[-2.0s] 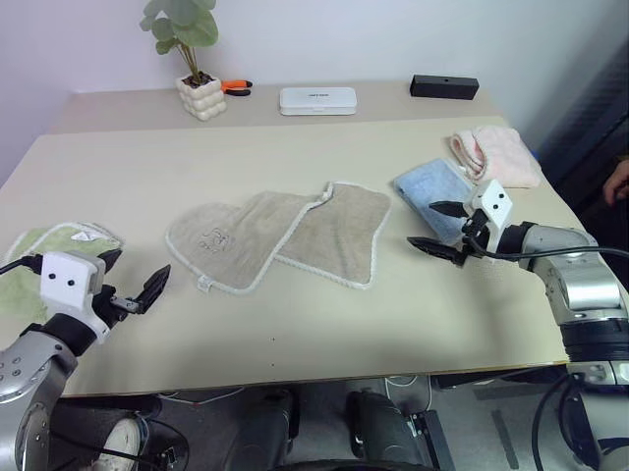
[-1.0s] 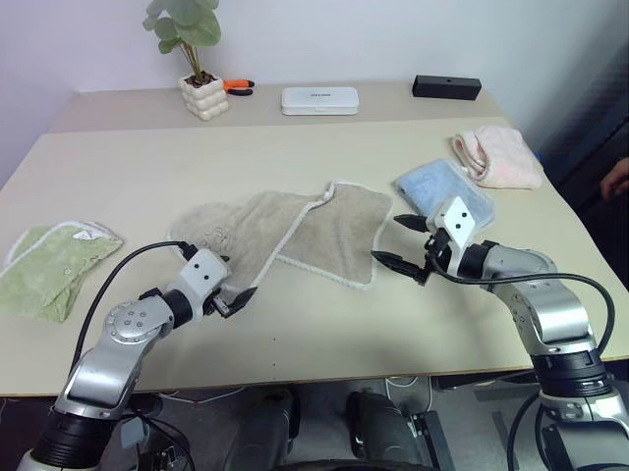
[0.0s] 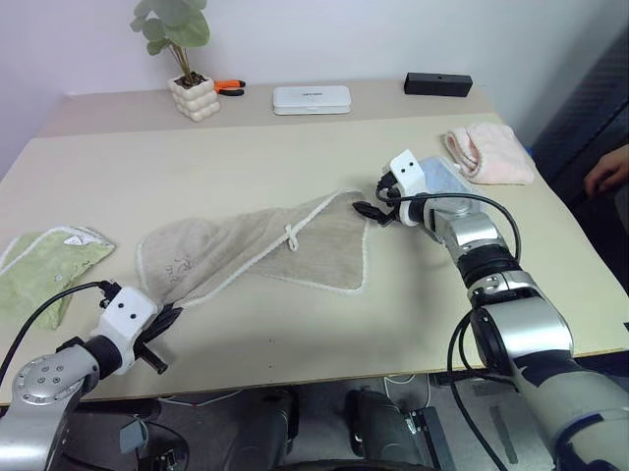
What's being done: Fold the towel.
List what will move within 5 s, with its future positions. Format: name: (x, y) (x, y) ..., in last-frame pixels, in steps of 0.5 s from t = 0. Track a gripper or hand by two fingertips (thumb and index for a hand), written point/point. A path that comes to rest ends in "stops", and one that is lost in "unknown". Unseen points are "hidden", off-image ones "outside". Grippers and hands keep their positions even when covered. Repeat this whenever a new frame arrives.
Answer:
beige towel: (258, 249) (255, 248) (265, 257) (267, 261) (270, 262) (271, 262) (251, 131) (246, 212) (269, 260) (262, 264) (258, 261)
left gripper: (177, 303)/(184, 307) (179, 307)/(186, 312) (174, 304)/(181, 309) (178, 303)/(185, 308) (184, 303)/(191, 307) (186, 303)/(193, 308) (77, 73)/(86, 76) (97, 218)/(108, 221) (116, 274)/(124, 278) (132, 268)/(140, 272) (110, 247)/(136, 255)
right gripper: (377, 188)/(352, 204) (358, 201)/(351, 205) (386, 216)/(384, 219) (393, 233)/(385, 241) (395, 229)/(382, 241) (395, 233)/(389, 238) (411, 67)/(409, 72) (401, 190)/(396, 197) (412, 225)/(405, 234) (390, 217)/(385, 225) (401, 190)/(390, 211)
human hand: (599, 188)/(589, 197) (599, 188)/(589, 197) (625, 183)/(617, 184) (614, 169)/(605, 175) (606, 163)/(596, 170) (611, 123)/(601, 124) (593, 121)/(582, 126) (584, 124)/(572, 131) (585, 138)/(574, 142) (592, 160)/(583, 165) (594, 159)/(585, 163)

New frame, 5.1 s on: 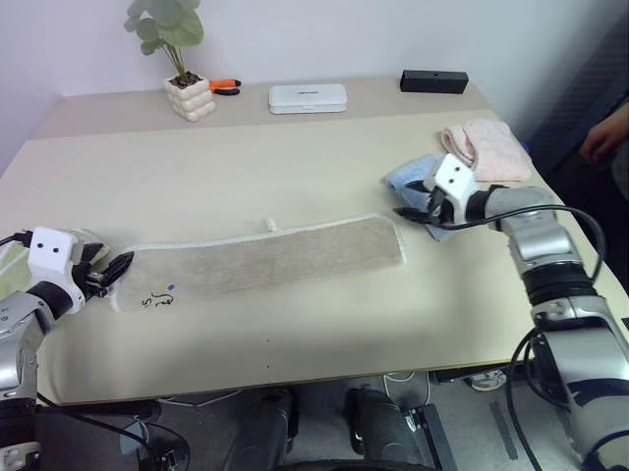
beige towel: (258, 261) (258, 261) (258, 261) (258, 261) (258, 261) (267, 261) (301, 262) (292, 265) (284, 268) stops
left gripper: (104, 243)/(134, 251) (190, 256)/(214, 274) (278, 277)/(294, 306) (273, 281)/(290, 309) (273, 274)/(290, 302) (273, 273)/(289, 301) (278, 271)/(295, 299) (277, 273)/(294, 300) (273, 273)/(291, 299) (248, 273)/(273, 294) (205, 290)/(237, 299)
right gripper: (405, 184)/(392, 209) (399, 214)/(392, 233) (377, 251)/(379, 258) (378, 244)/(382, 251) (376, 253)/(379, 260) (384, 240)/(387, 247) (419, 245)/(420, 253) (374, 252)/(364, 270) (339, 254)/(322, 275) (339, 237)/(335, 245) (325, 221)/(318, 250)
human hand: (595, 157)/(585, 162) (593, 162)/(582, 166) (586, 166)/(575, 172) (579, 165)/(570, 171) (572, 166)/(564, 172) (571, 167)/(562, 172) (574, 164)/(565, 171) stops

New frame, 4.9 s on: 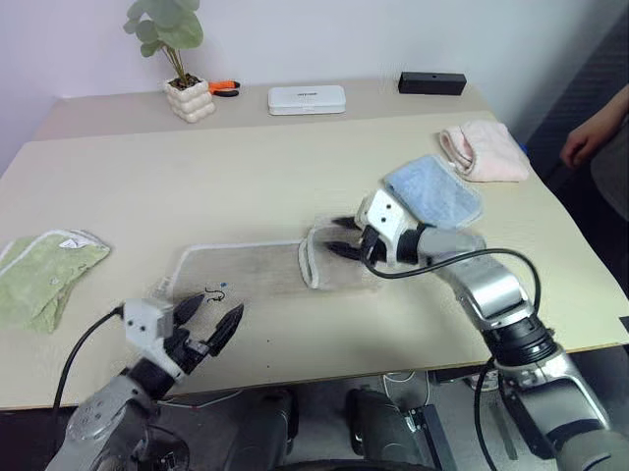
beige towel: (281, 268) (281, 268) (273, 266) (251, 261) (264, 266) (266, 268) (265, 269) (265, 269) (265, 269) (261, 270) (352, 185)
pink towel: (489, 153) (489, 153) (489, 153) (489, 153) (489, 153) (489, 153) (489, 153) (489, 153) (487, 152) (479, 144) (480, 143)
left gripper: (204, 293)/(244, 303) (205, 276)/(208, 285) (193, 260)/(196, 267) (188, 225)/(192, 229) (262, 259)/(269, 265) (234, 260)/(251, 269) (200, 247)/(219, 254) (189, 251)/(213, 256) (168, 252)/(208, 258) (182, 248)/(221, 263) (198, 242)/(236, 258)
right gripper: (331, 220)/(323, 243) (300, 226)/(295, 279) (304, 232)/(299, 284) (314, 237)/(309, 288) (329, 237)/(321, 285) (345, 231)/(335, 271) (342, 234)/(332, 262) (335, 234)/(319, 270) (329, 243)/(310, 267) (286, 265)/(285, 270) (371, 182)/(372, 191)
human hand: (576, 162)/(568, 168) (576, 165)/(568, 172) (579, 174)/(571, 180) outside (595, 151)/(589, 162) (581, 160)/(576, 170) (569, 153)/(560, 160) (518, 138)/(504, 140) (490, 127)/(472, 123) (492, 121)/(474, 116) (492, 118)/(474, 115)

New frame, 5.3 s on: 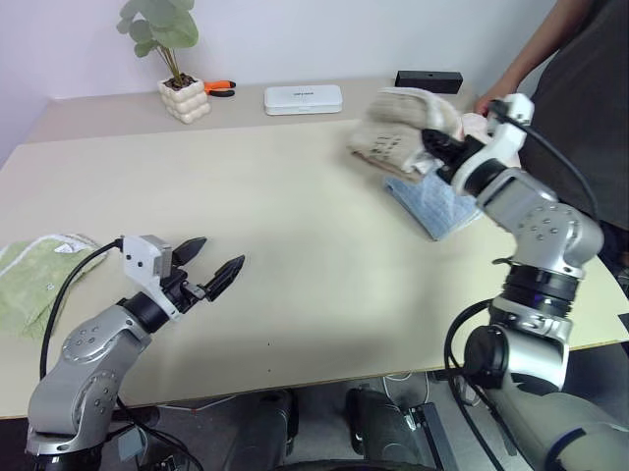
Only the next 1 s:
beige towel: (406, 133) (438, 155) (444, 173)
right gripper: (422, 132)/(425, 143) (472, 142)/(460, 152) (504, 146)/(475, 158)

